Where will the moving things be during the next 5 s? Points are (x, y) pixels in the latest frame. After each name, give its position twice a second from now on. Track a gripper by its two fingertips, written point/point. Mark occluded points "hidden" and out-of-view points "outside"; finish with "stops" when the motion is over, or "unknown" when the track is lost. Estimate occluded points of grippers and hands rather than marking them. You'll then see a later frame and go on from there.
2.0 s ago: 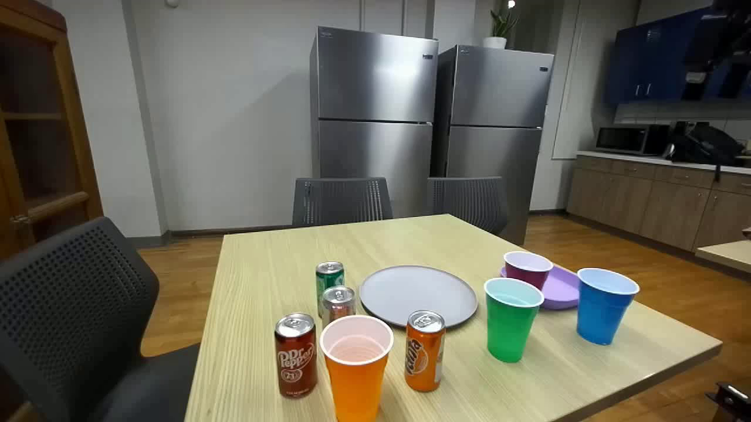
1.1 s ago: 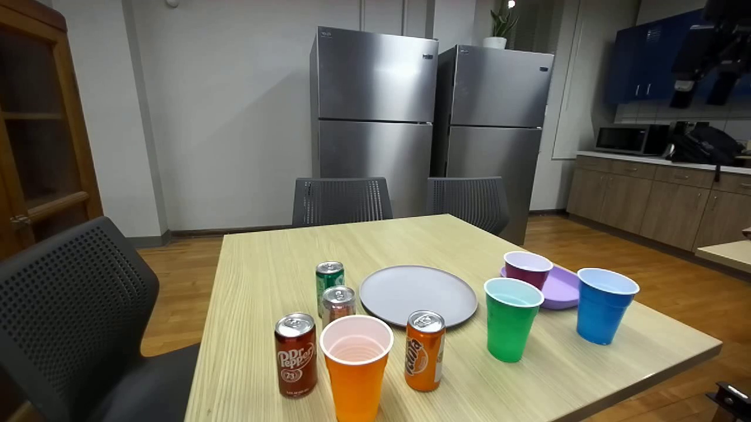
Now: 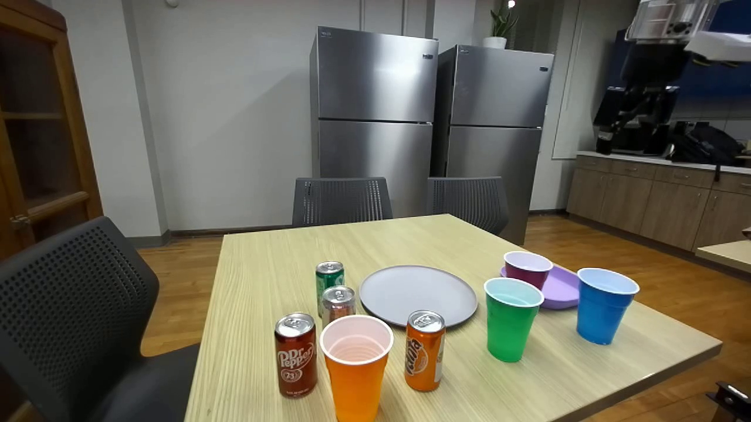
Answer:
gripper: (636, 148)/(606, 154) (609, 165)/(579, 172) (592, 183)/(561, 190) (578, 201)/(549, 208) (568, 216)/(539, 225) (562, 235)/(533, 244) (561, 249)/(532, 258) (558, 257)/(529, 267) (550, 265)/(534, 270) (540, 265)/(538, 266) (535, 259)/(534, 260)

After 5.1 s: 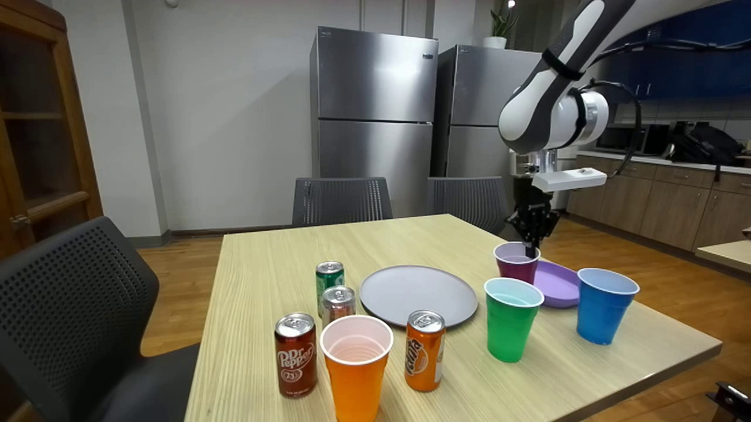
magenta plastic cup: (514, 272) (505, 259) (489, 244) (472, 240) (459, 248) (455, 260) (454, 268) (455, 271) stops
gripper: (534, 257)/(532, 258) (524, 245)/(522, 245) (507, 232)/(506, 232) (489, 227)/(488, 227) (476, 235)/(474, 235) (472, 246)/(470, 246) (471, 253)/(469, 254) (470, 255)/(467, 256) (477, 252)/(459, 257) (482, 243)/(453, 249) (487, 232)/(457, 236)

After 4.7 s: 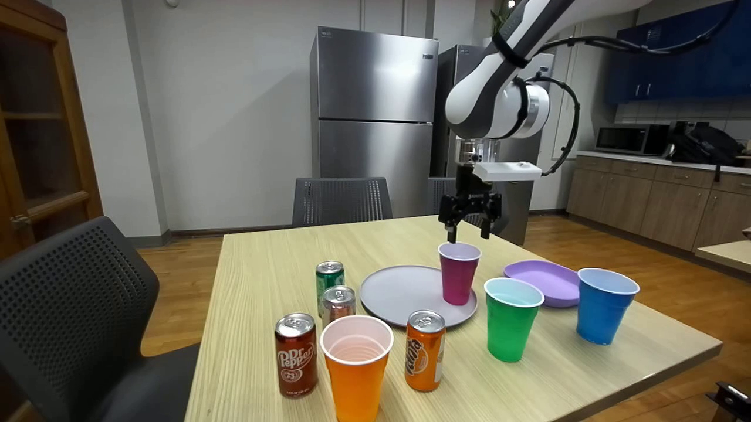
gripper: (483, 238)/(454, 244) (493, 228)/(464, 232) (516, 230)/(487, 235) (543, 240)/(515, 247) (571, 259)/(546, 268) (586, 275)/(561, 286) (582, 277)/(557, 288) (580, 276)/(556, 287) (577, 278)/(553, 289) (556, 272)/(531, 284) (545, 279)/(520, 292)

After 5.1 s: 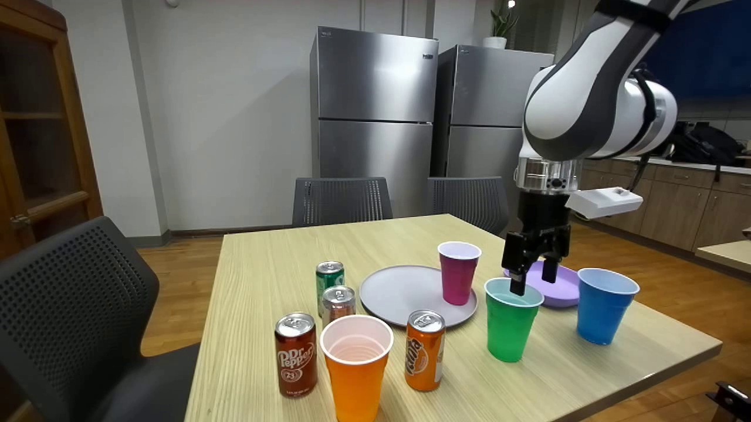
green plastic cup: (510, 318) (510, 318) (513, 319) (510, 313) (497, 297) (476, 284) (452, 263) (428, 244) (412, 240) (400, 241) (398, 247)
gripper: (546, 281)/(520, 294) (545, 290)/(523, 301) (538, 300)/(532, 303) (531, 297)/(530, 297) (518, 281)/(517, 282) (498, 269)/(497, 270) (474, 250)/(472, 250) (448, 232)/(447, 232) (431, 230)/(429, 230) (416, 229)/(415, 230) (412, 236)/(411, 236)

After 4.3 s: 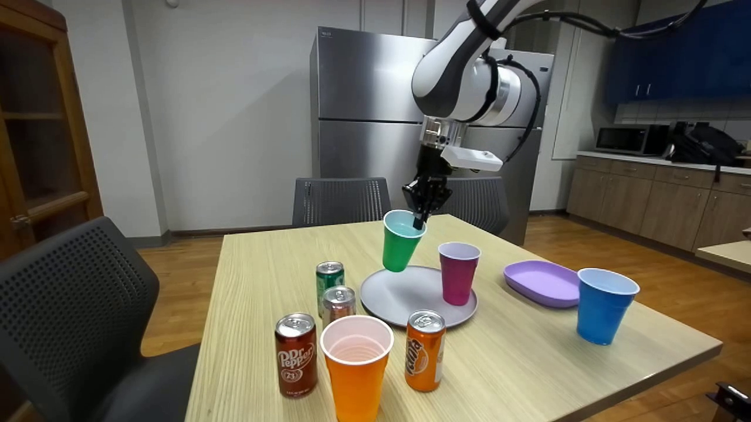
green plastic cup: (401, 239) (399, 245) (396, 251) (394, 256) stops
gripper: (420, 229)/(418, 229) (413, 233)/(412, 233) (412, 240)/(410, 240) (411, 244)/(410, 244) (413, 244)/(406, 244) (420, 238)/(399, 239) (424, 228)/(399, 228) (439, 216)/(414, 216) (465, 216)/(439, 217) (501, 229)/(473, 231) (544, 251)/(512, 253)

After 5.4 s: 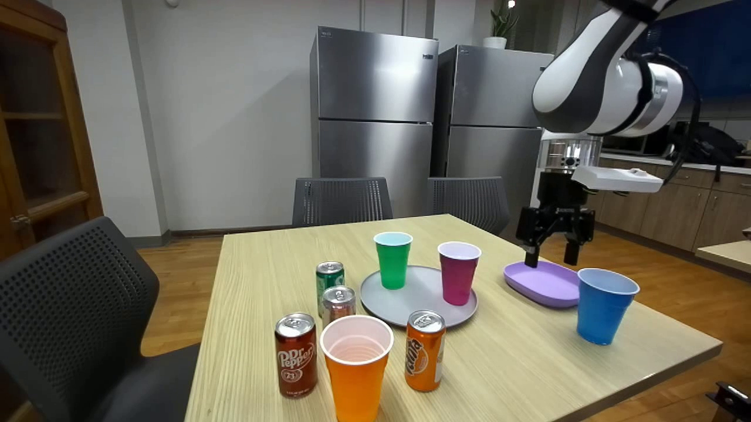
blue plastic cup: (603, 305) (603, 305) (603, 305) (603, 305) (602, 305) (602, 304) (591, 299) (565, 288) (530, 280) (489, 269) (455, 266)
gripper: (568, 264)/(534, 267) (593, 271)/(557, 277) (603, 275)/(566, 282) (604, 284)/(568, 291) (589, 289)/(575, 292) (588, 288)/(586, 289) (581, 283)/(579, 283) (557, 274)/(555, 275) (520, 268)/(518, 269) (478, 255)/(477, 256) (443, 251)/(442, 252)

